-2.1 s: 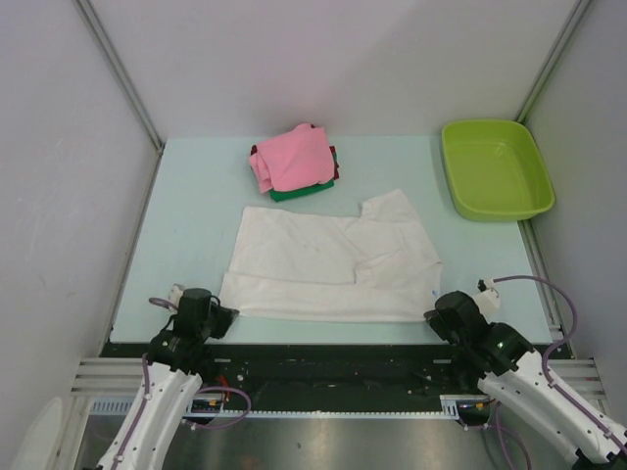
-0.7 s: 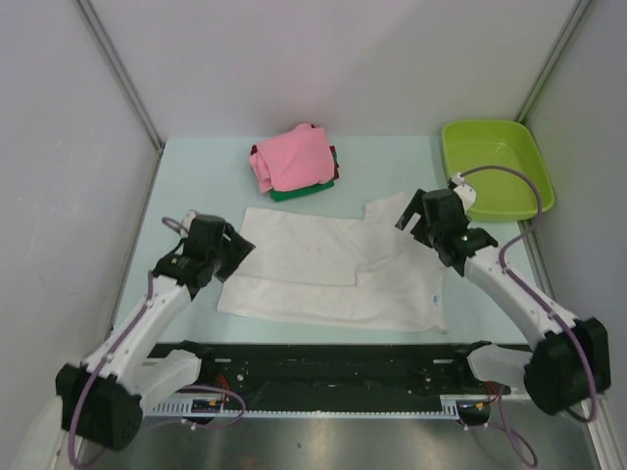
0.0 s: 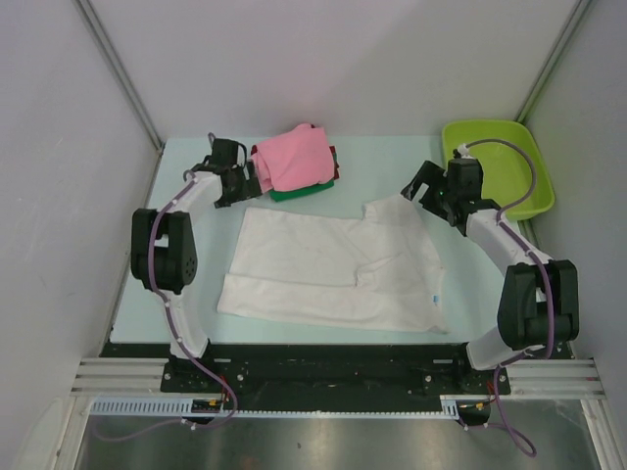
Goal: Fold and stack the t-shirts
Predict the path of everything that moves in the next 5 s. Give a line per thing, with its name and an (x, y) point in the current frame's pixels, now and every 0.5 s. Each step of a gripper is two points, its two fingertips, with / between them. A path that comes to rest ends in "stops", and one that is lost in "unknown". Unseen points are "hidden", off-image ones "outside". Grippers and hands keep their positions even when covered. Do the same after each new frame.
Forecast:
robot's left gripper: (231, 204)/(257, 196) (239, 208)/(258, 207) (248, 207)/(261, 207) (245, 209)/(258, 209) (239, 210)/(252, 209) (253, 210)/(263, 211) (256, 211)/(256, 211) stops
robot's right gripper: (403, 192)/(429, 206) (398, 191)/(422, 204) (396, 192)/(420, 206) (395, 195)/(418, 208) (393, 198)/(416, 210) (393, 198)/(416, 210) (394, 201)/(417, 213) (404, 189)/(425, 199) (400, 193)/(418, 199) (398, 193)/(409, 196) (403, 193)/(404, 193)

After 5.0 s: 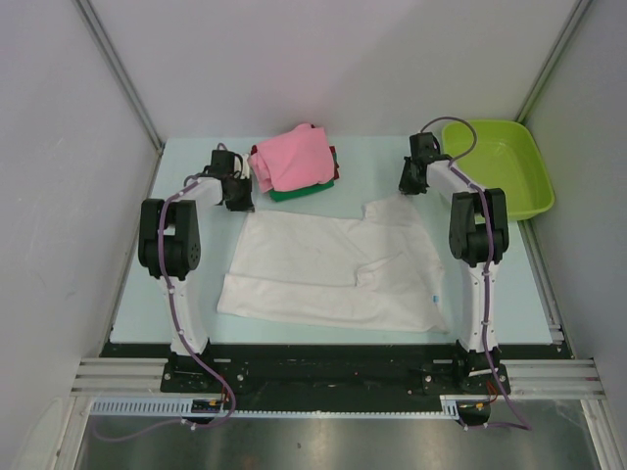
white t-shirt: (337, 271) (337, 271) (337, 271) (336, 283) (334, 290) stops
robot's left gripper: (252, 210)/(252, 210) (248, 212)/(248, 212) (243, 208)/(243, 208) (241, 232)/(241, 232) (235, 254)/(236, 253) (225, 251)/(253, 242) (242, 250)/(267, 236) (244, 262)/(269, 248) (227, 259)/(254, 246) stops
robot's right gripper: (403, 193)/(404, 193) (403, 199)/(403, 199) (416, 202)/(416, 202) (430, 243)/(430, 243) (414, 291)/(414, 291) (404, 288)/(442, 296) (418, 247)/(449, 263) (412, 256)/(440, 274) (411, 253)/(438, 271) (411, 256)/(438, 274) (410, 259)/(438, 275)

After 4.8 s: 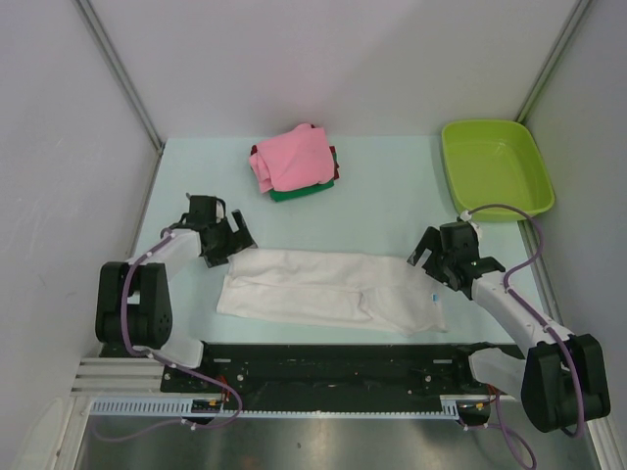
robot's left gripper: (228, 260)/(254, 246) (232, 253)/(256, 239) (235, 253)/(256, 237) (236, 247)/(254, 230) (225, 251)/(243, 233) (230, 255)/(247, 237) stops

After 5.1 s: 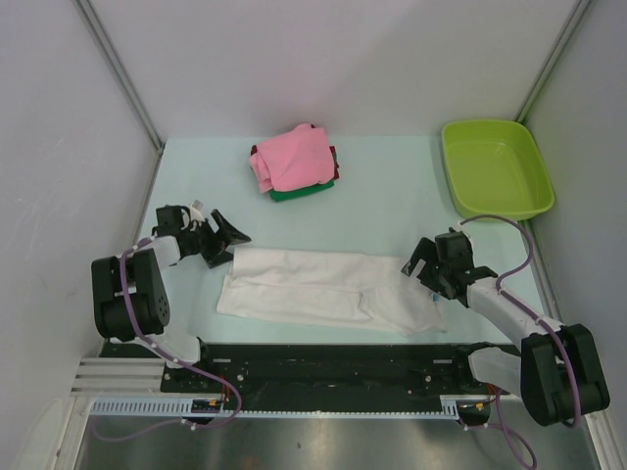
white t-shirt: (334, 290) (334, 289) (333, 288) (333, 288) (333, 288) (333, 288) (333, 283) (342, 257) (346, 236) stops
robot's left gripper: (235, 256)/(249, 239) (236, 250)/(249, 232) (236, 240)/(246, 222) (215, 244)/(233, 226) (214, 252)/(234, 237) (219, 253)/(238, 239) (219, 253)/(238, 239) (219, 253)/(239, 239) (226, 256)/(245, 243) stops
robot's right gripper: (403, 269)/(430, 285) (403, 268)/(429, 284) (402, 265)/(428, 281) (415, 268)/(444, 283) (433, 268)/(462, 287) (428, 260)/(440, 269) (429, 255)/(429, 255) (414, 198)/(414, 198) (380, 146)/(403, 159) (383, 121)/(413, 134) (344, 262)/(373, 268)

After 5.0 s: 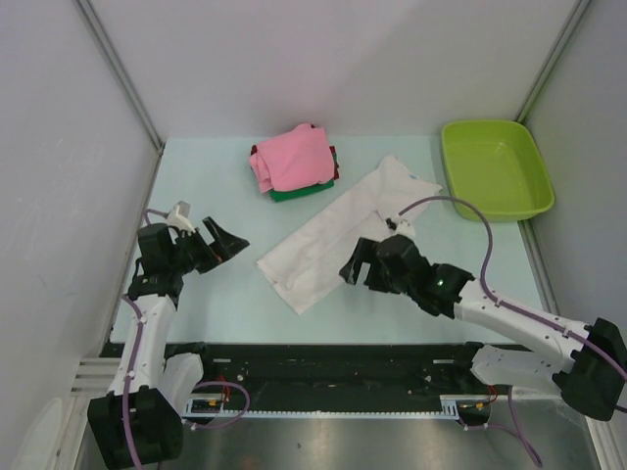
white t-shirt: (347, 231) (347, 231) (347, 231) (353, 236) (361, 242) (377, 252) (377, 252) (377, 252) (374, 256) (370, 261) (370, 261)
robot's left gripper: (227, 254)/(247, 242) (229, 259)/(249, 247) (230, 259)/(250, 248) (232, 259)/(252, 249) (273, 285)/(293, 282) (301, 304)/(324, 305) (314, 312)/(338, 314) (324, 313)/(331, 314) (319, 319)/(319, 319) stops
robot's right gripper: (342, 271)/(372, 277) (309, 299)/(334, 310) (290, 298)/(302, 306) (303, 307)/(303, 307) (347, 325)/(347, 325) (378, 326)/(404, 336) (385, 317)/(415, 327) (391, 318)/(423, 328) (389, 321)/(421, 331) (371, 339)/(398, 351) (379, 354)/(382, 356)

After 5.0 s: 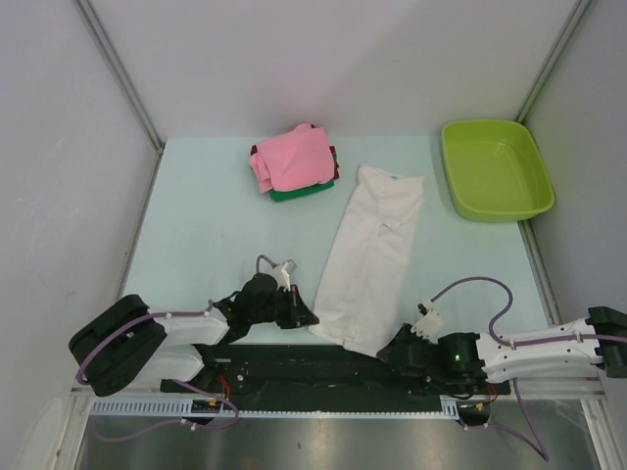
white t-shirt: (370, 261) (373, 261) (374, 269) (375, 259) (376, 248) (376, 244) (377, 242) (377, 239) stops
robot's left gripper: (318, 319)/(318, 319) (324, 320)/(324, 320) (334, 336)/(334, 336) (348, 299)/(348, 299) (342, 288)/(342, 288) (344, 271)/(344, 271) (351, 250)/(351, 250) (350, 240)/(350, 240) (334, 215)/(351, 204) (321, 253)/(341, 247) (319, 275)/(338, 270)
robot's right gripper: (379, 354)/(382, 356) (390, 353)/(390, 353) (393, 357)/(393, 357) (404, 318)/(404, 318) (386, 281)/(386, 281) (406, 269)/(406, 269) (413, 263)/(413, 263) (410, 253)/(410, 253) (404, 212)/(426, 230) (406, 221)/(433, 236) (402, 270)/(428, 283)

